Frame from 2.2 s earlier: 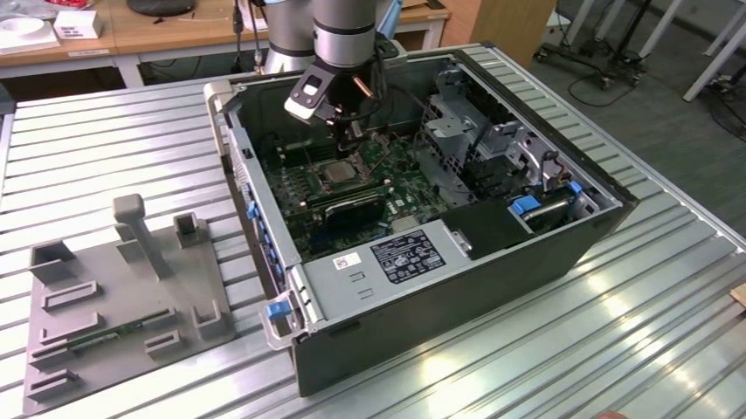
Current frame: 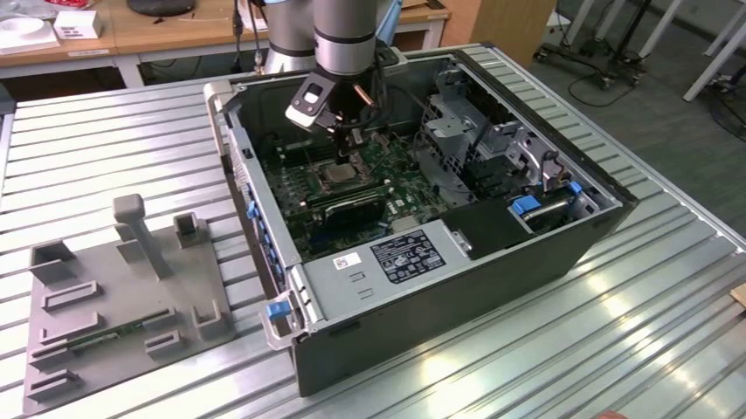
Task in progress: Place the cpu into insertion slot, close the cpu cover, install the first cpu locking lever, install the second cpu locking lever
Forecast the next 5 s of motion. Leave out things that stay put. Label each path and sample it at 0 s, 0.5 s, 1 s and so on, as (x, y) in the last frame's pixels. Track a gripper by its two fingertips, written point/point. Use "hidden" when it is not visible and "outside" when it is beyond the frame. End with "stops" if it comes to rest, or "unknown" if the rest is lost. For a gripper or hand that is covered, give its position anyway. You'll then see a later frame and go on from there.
gripper: (345, 167)/(345, 167) (345, 168)/(345, 168) (345, 169)/(345, 168) (345, 169)/(345, 168) (345, 167)/(345, 167) (345, 164)/(345, 164) (346, 157)/(345, 157) (346, 153)/(346, 153) stops

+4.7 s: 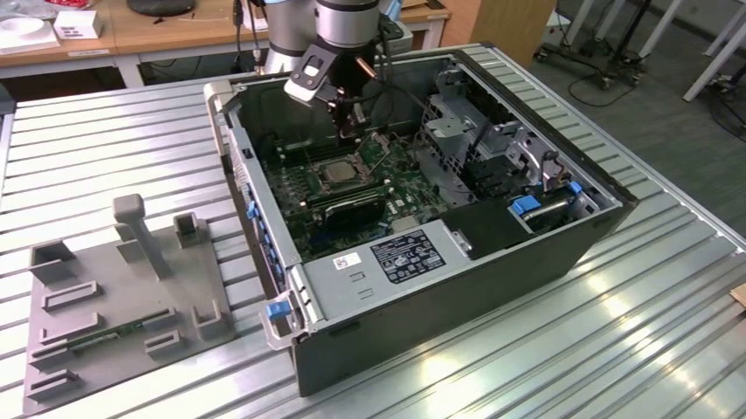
gripper: (346, 151)/(346, 151) (348, 150)/(348, 150) (353, 149)/(353, 149) (355, 149)/(355, 148) (355, 148)/(355, 147) (355, 147)/(355, 147) (357, 147)/(357, 147) (362, 145)/(362, 145) (369, 144)/(369, 143) (374, 142)/(374, 142) (378, 141)/(378, 141)

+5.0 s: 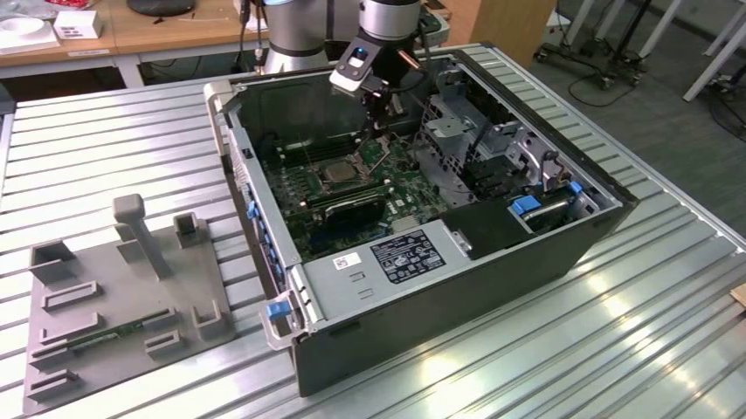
gripper: (378, 141)/(378, 141) (379, 141)/(379, 141) (382, 140)/(382, 140) (386, 139)/(386, 139) (390, 138)/(390, 138) (393, 138)/(393, 137) stops

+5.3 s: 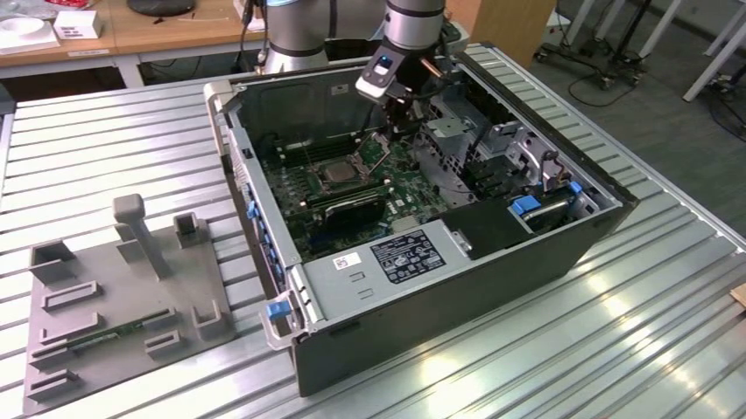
gripper: (396, 143)/(396, 143) (396, 144)/(396, 143) (393, 145)/(392, 144) (385, 146)/(385, 146) (381, 147)/(380, 147) stops

